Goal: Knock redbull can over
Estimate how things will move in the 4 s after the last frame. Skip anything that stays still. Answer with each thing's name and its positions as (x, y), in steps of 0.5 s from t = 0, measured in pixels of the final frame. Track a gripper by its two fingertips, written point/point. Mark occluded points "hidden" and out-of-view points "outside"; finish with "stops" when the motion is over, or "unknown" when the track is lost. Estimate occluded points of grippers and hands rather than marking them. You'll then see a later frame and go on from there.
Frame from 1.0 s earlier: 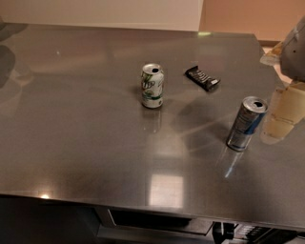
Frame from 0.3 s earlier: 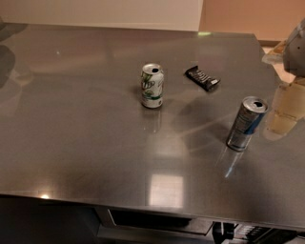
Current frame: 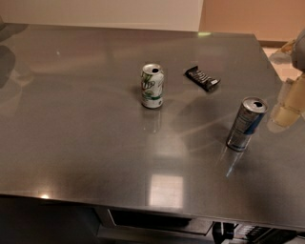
blue and silver Red Bull can: (247, 123) (247, 123) (247, 123) (247, 123) (247, 123) (243, 119) (239, 115) (232, 121) (227, 124)
robot gripper: (273, 129)/(271, 59) (266, 132)/(268, 68) (258, 132)/(261, 79) (250, 129)/(253, 89) (241, 126)/(245, 100) (237, 122)/(240, 95) (232, 119)/(236, 91) (226, 126)/(225, 96) (221, 129)/(216, 99)

